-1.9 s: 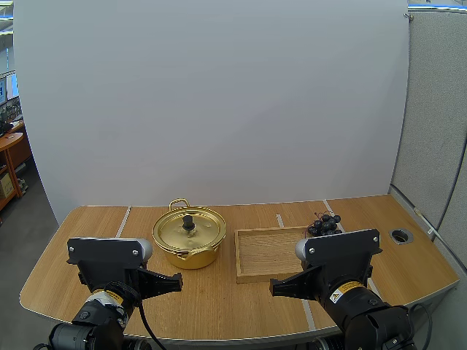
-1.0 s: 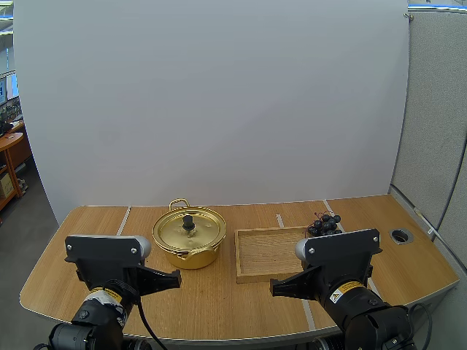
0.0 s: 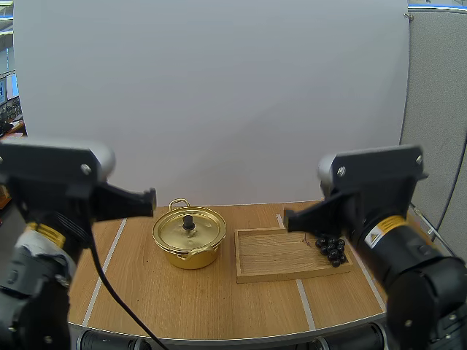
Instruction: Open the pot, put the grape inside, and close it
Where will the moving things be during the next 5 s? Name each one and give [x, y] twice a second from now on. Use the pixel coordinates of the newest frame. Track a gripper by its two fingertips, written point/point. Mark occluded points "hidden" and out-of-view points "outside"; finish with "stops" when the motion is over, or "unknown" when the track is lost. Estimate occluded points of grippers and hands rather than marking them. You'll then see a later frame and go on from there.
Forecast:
left gripper: [90, 180]/[93, 180] [56, 70]/[61, 71] [58, 98]/[63, 98] [100, 129]/[104, 130] [125, 158]/[128, 159] [150, 187]/[153, 188] [155, 199]/[172, 204] [154, 197]/[173, 201] [170, 194]/[190, 199] [173, 203]/[192, 209] [176, 212]/[195, 218]
right gripper: [332, 193]/[336, 193] [352, 105]/[357, 105] [366, 110]/[371, 110] [349, 145]/[352, 145] [331, 169]/[334, 169] [312, 193]/[315, 193] [290, 203]/[327, 201] [285, 203]/[326, 201] stops

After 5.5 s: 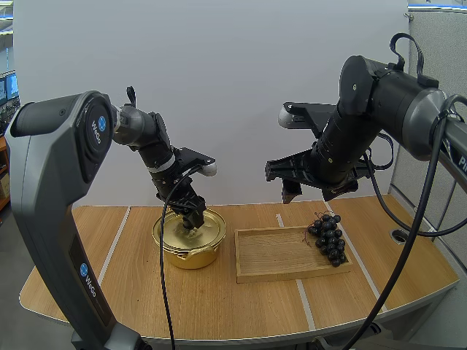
gold pot lid with black knob: [189, 229] [189, 229] [185, 205] [179, 166] [173, 126] [162, 87] [149, 47] [140, 9] [137, 0] stops
left gripper: [180, 222]/[198, 227] [180, 224]/[198, 231] [177, 201]/[193, 207] [173, 161]/[184, 166] [168, 121]/[176, 124] [155, 83]/[164, 85] [141, 45]/[150, 47] outside outside outside outside
right gripper: [285, 203]/[325, 201] [285, 203]/[325, 201] [285, 203]/[325, 201] [285, 203]/[325, 201] [285, 203]/[325, 201] [290, 203]/[330, 200] [297, 203]/[336, 199] [314, 217]/[349, 213] [317, 219]/[349, 216] [322, 230]/[349, 225] [319, 230]/[345, 225]

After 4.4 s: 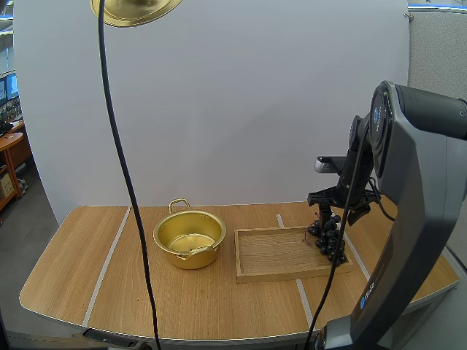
bunch of dark grapes: [328, 238] [328, 238] [328, 238] [328, 238] [328, 238] [327, 239] [327, 238] [327, 221] [321, 187] [268, 176] [195, 178]
right gripper: [323, 230]/[350, 225] [319, 229]/[346, 225] [318, 233]/[344, 228] [317, 235]/[344, 230] [316, 239]/[341, 236] [320, 237]/[336, 235] [322, 233]/[333, 231] [321, 213]/[332, 212] [313, 177]/[324, 176] [259, 163]/[270, 163] [182, 164]/[193, 164]

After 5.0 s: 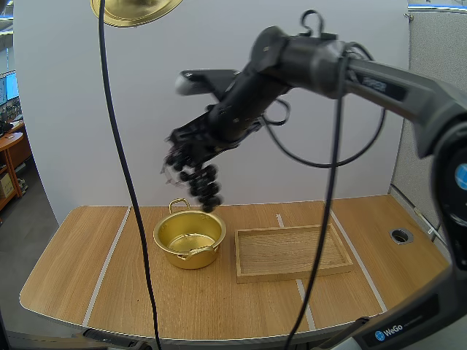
bunch of dark grapes: [195, 178] [185, 195] [185, 208] [187, 221] [188, 231] [189, 235] stops
right gripper: [182, 164]/[193, 164] [174, 184]/[184, 184] [178, 198]/[188, 198] [181, 215]/[191, 215] [183, 228]/[193, 227] [183, 233]/[193, 232] [182, 234]/[193, 233] [177, 235]/[199, 230] [176, 216]/[204, 207] [184, 190]/[214, 178] [195, 168]/[228, 153]

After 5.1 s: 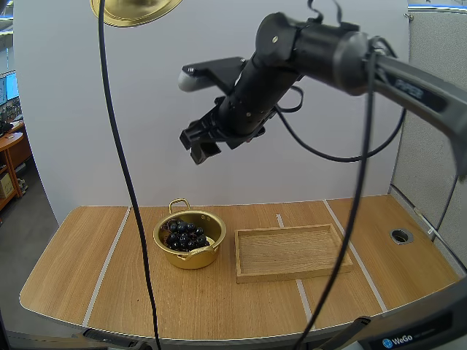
gold pot lid with black knob: [136, 0] [136, 0] [136, 0] [136, 0] [136, 0] [140, 5] [157, 28] [171, 61] [177, 124] [181, 171] [186, 195]
left gripper: outside outside outside outside outside outside outside [164, 56]/[173, 58] [171, 119]/[178, 122] [175, 167]/[182, 170] [182, 191]/[189, 194]
right gripper: [197, 163]/[231, 148] [221, 162]/[255, 154] [244, 160]/[279, 161] [268, 158]/[304, 167] [273, 205]/[310, 213] [276, 242]/[315, 248] [274, 235]/[312, 242] [272, 230]/[310, 236] stops

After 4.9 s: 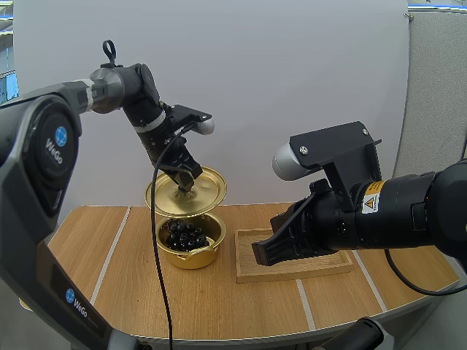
gold pot lid with black knob: [185, 192] [188, 210] [190, 226] [189, 227] [188, 215] [188, 212] [188, 221] [188, 227] stops
left gripper: [181, 187]/[188, 190] [184, 206]/[191, 209] [186, 222]/[193, 225] [186, 223]/[192, 226] [185, 211]/[192, 214] [185, 207]/[191, 210] [185, 217]/[191, 220] [184, 224]/[192, 227] [184, 225]/[196, 229] [183, 226]/[199, 232] [181, 218]/[199, 224]

